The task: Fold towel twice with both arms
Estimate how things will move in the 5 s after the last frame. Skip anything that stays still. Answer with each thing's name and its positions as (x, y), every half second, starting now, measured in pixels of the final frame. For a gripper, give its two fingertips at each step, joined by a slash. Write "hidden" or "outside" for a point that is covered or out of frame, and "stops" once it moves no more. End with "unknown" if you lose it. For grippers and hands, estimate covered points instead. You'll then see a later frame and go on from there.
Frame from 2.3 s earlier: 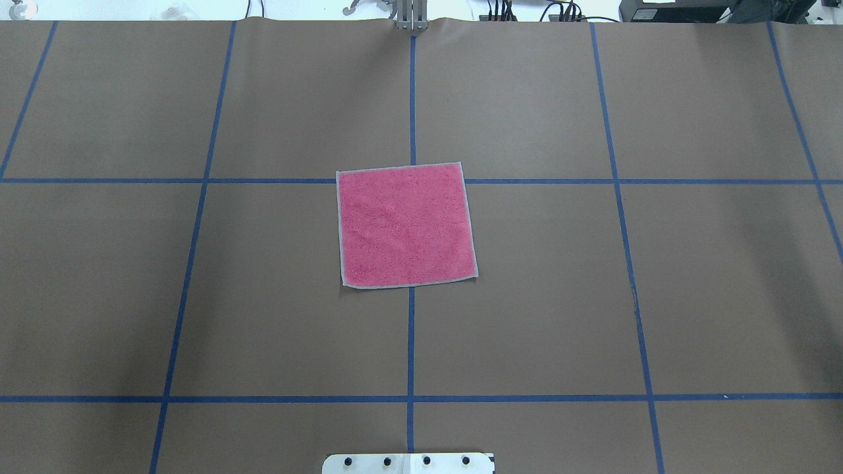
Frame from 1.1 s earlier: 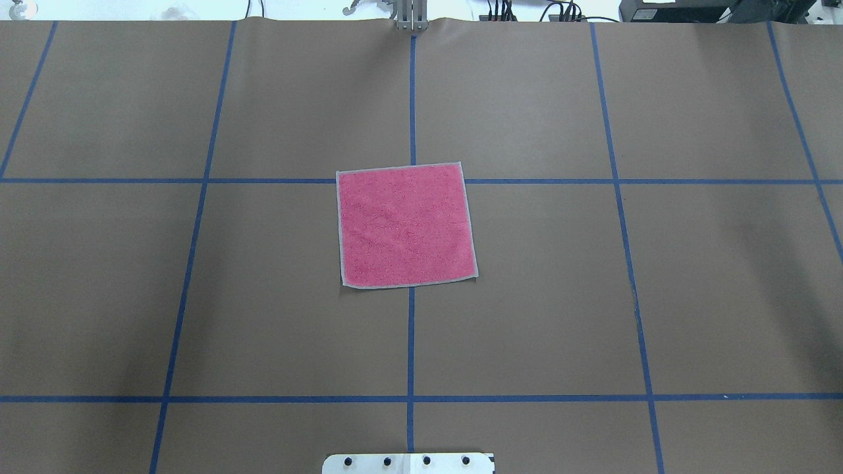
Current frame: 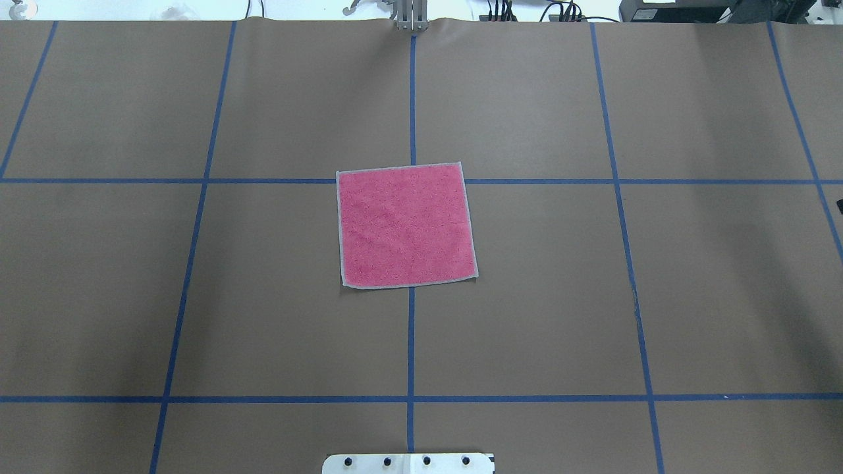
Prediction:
robot's right gripper: (842, 210)/outside (705, 202)/(750, 216) (566, 223)/(611, 246) (476, 262)/(517, 289) (460, 265)/(496, 292) (458, 263)/(492, 288) (460, 264)/(490, 286) (462, 265)/(490, 286) (466, 269)/(485, 283) (471, 272)/(480, 279) (480, 273)/(480, 273)

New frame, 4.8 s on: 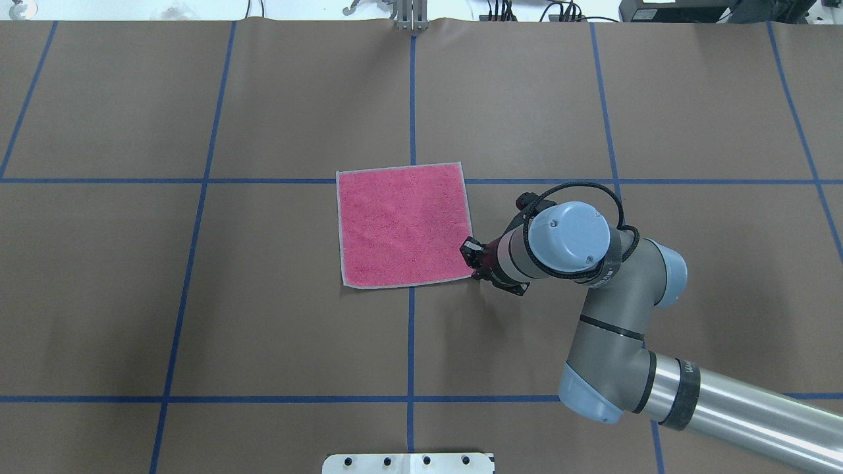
pink and grey towel: (407, 226) (414, 235) (424, 245) stops
robot's left gripper: outside outside outside (71, 171)/(118, 142) (223, 231)/(265, 199) (304, 280)/(343, 249) (320, 309)/(362, 281) (327, 320)/(367, 293) (345, 317)/(373, 299) (357, 312)/(373, 302) (357, 311)/(371, 303)
robot's right gripper: (477, 274)/(477, 274) (490, 277)/(490, 277) (493, 291)/(493, 291) (494, 301)/(494, 301) stops

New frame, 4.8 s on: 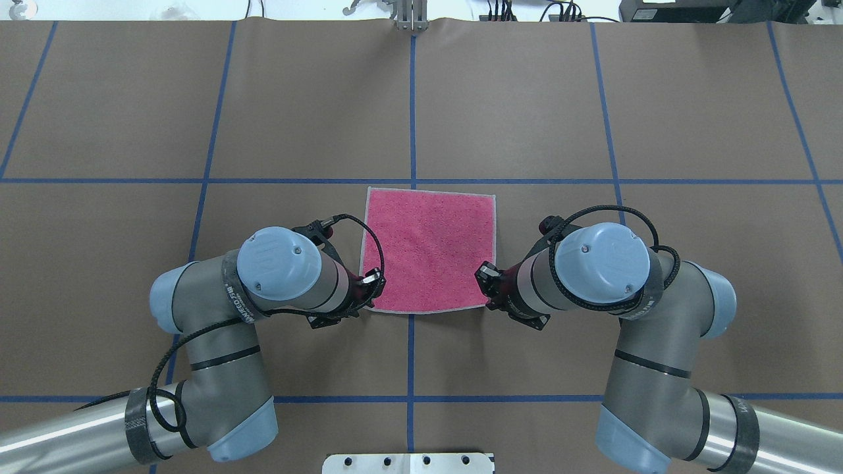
robot's left gripper: (358, 312)/(371, 303) (357, 308)/(369, 301) (357, 306)/(367, 299) (358, 305)/(364, 301) (362, 303)/(362, 303) (362, 317)/(362, 317) (361, 306)/(361, 306) (359, 256)/(359, 255) (363, 222)/(364, 222) (360, 214)/(361, 213) (358, 211)/(359, 210)
robot's right gripper: (491, 303)/(491, 303) (492, 303)/(492, 303) (492, 303)/(492, 303) (492, 303)/(492, 303) (492, 303)/(492, 303) (496, 305)/(496, 305) (498, 285)/(498, 285) (490, 246)/(490, 246) (484, 223)/(484, 223) (480, 212)/(480, 212) (481, 209)/(481, 209)

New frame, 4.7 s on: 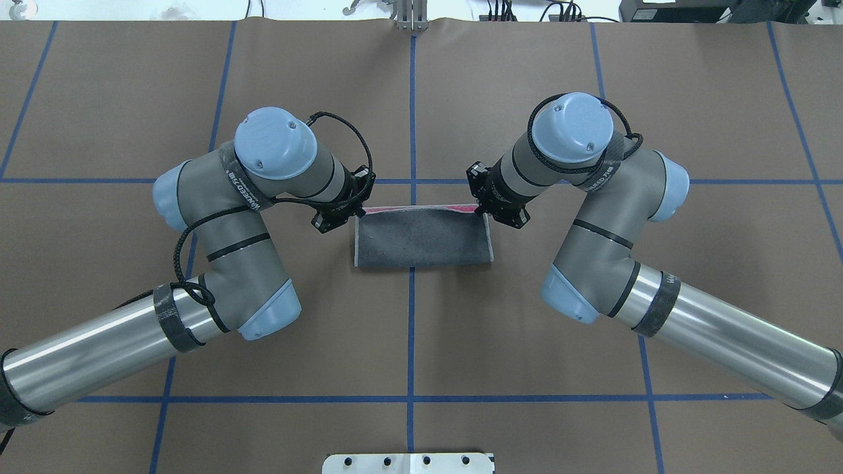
pink and grey towel: (423, 237) (422, 237) (422, 236) (421, 236) (421, 236) (421, 236) (420, 236) (410, 241) (403, 268) (403, 299) (404, 302)
robot's left gripper: (360, 213)/(361, 213) (355, 211)/(361, 206) (341, 210)/(372, 177) (337, 187)/(370, 149) (336, 184)/(370, 145) (337, 184)/(370, 145) (337, 185)/(370, 147) (337, 184)/(370, 146) (337, 185)/(371, 146) (337, 185)/(371, 146) (340, 197)/(374, 157)
robot's right gripper: (480, 211)/(480, 211) (480, 205)/(484, 210) (467, 177)/(499, 213) (474, 197)/(505, 235) (474, 233)/(494, 264) (478, 247)/(487, 263) (482, 254)/(482, 255) (467, 272)/(468, 273) (438, 317)/(439, 318) (420, 346)/(420, 347) (419, 316)/(435, 342)

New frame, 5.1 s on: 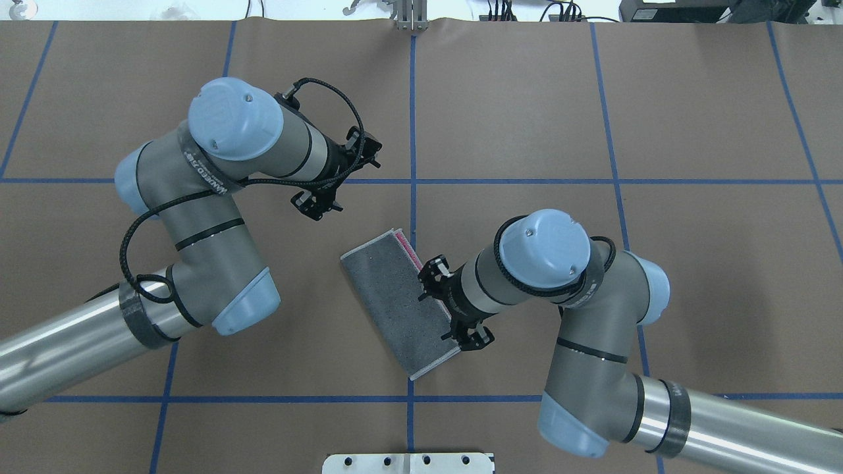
robot's left gripper: (340, 207)/(375, 168) (356, 298)/(390, 260) (376, 363)/(408, 330) (387, 377)/(416, 348) (396, 374)/(419, 350) (399, 372)/(418, 353) (400, 372)/(416, 356) (402, 375)/(416, 361) (410, 369)/(411, 369) (406, 367)/(406, 367) (377, 361)/(377, 361)
robot's right gripper: (426, 298)/(446, 331) (480, 205)/(510, 248) (498, 189)/(529, 229) stops

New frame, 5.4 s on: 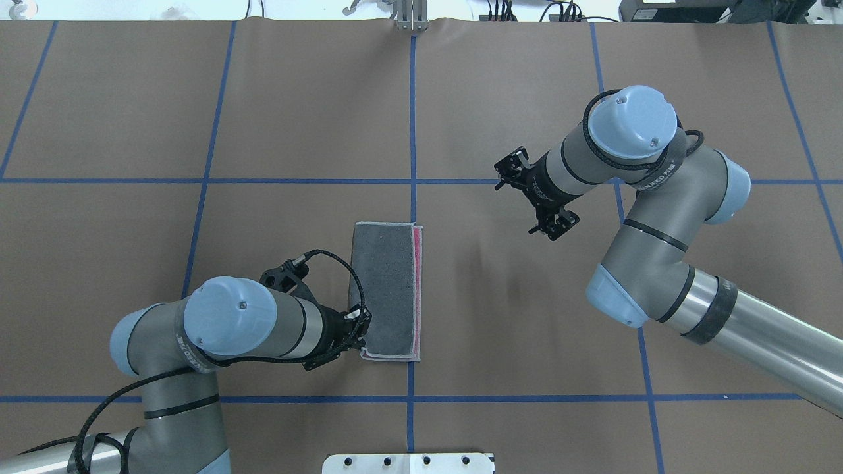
pink and grey towel: (387, 291) (388, 283) (389, 279) (390, 275) (392, 270) (399, 246) (405, 230) (408, 218) (410, 210) (418, 208) (424, 205)
robot's left gripper: (362, 344)/(362, 344) (352, 324)/(353, 324) (351, 328)/(351, 328) (348, 319)/(348, 319) (361, 295)/(361, 295) (383, 252)/(383, 252) (397, 221)/(397, 221) (409, 198)/(409, 198) (417, 183)/(417, 183) (429, 176)/(430, 176) (436, 170)/(437, 170)
robot's right gripper: (500, 189)/(531, 229) (500, 189)/(530, 229) (499, 190)/(530, 229) (498, 189)/(529, 229) (498, 189)/(529, 228) (500, 188)/(531, 228) (504, 186)/(536, 224) (544, 164)/(578, 203) (557, 164)/(592, 202) (566, 163)/(600, 200) (570, 164)/(605, 200)

